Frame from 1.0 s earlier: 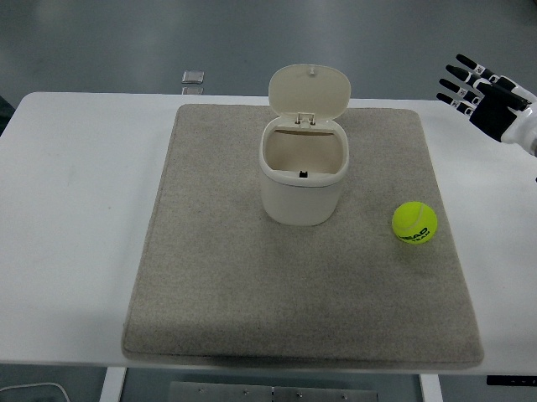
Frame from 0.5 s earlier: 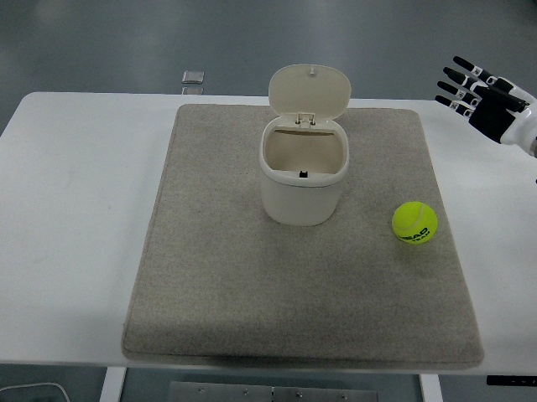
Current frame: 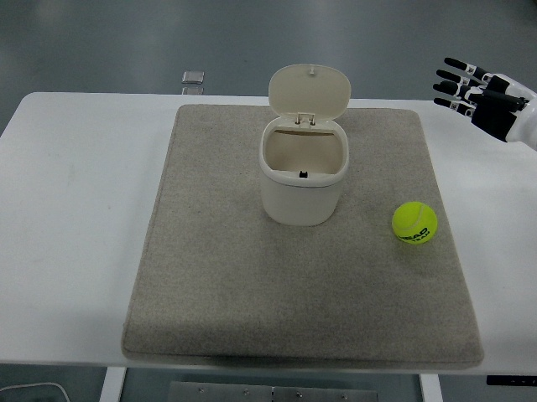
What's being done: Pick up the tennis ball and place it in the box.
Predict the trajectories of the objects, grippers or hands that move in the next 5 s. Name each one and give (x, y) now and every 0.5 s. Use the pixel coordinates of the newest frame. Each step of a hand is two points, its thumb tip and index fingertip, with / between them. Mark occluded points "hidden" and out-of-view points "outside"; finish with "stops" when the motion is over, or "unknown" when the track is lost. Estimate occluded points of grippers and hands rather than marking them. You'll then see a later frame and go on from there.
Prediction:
yellow tennis ball: (415, 223) (415, 223) (415, 223) (415, 223) (415, 223) (414, 222) (413, 221) (411, 217) (407, 199) (397, 161) (354, 139)
black and white robot hand: (469, 97)/(446, 60) (453, 108)/(448, 70) (440, 158)/(426, 106) (434, 211)/(408, 153) (428, 239)/(400, 183) (423, 245)/(395, 193) (419, 243)/(394, 200) (417, 238)/(392, 197) (413, 220)/(388, 179) (404, 184)/(377, 141) (362, 163)/(333, 118)

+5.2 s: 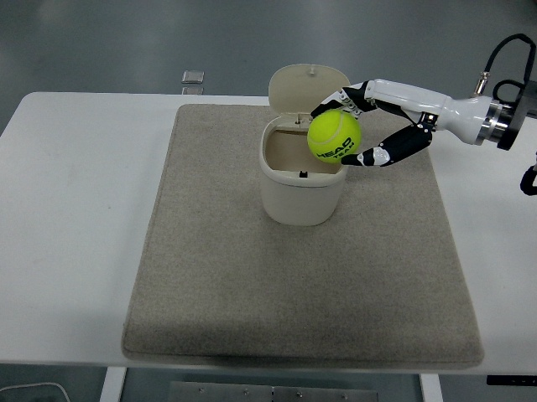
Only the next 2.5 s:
yellow tennis ball: (334, 137) (323, 135) (317, 149) (308, 167) stops
black and white robot hand: (342, 160)/(312, 115) (331, 158)/(303, 111) (337, 162)/(306, 106) (374, 156)/(347, 92) (411, 129)/(407, 79) (432, 109)/(420, 71)

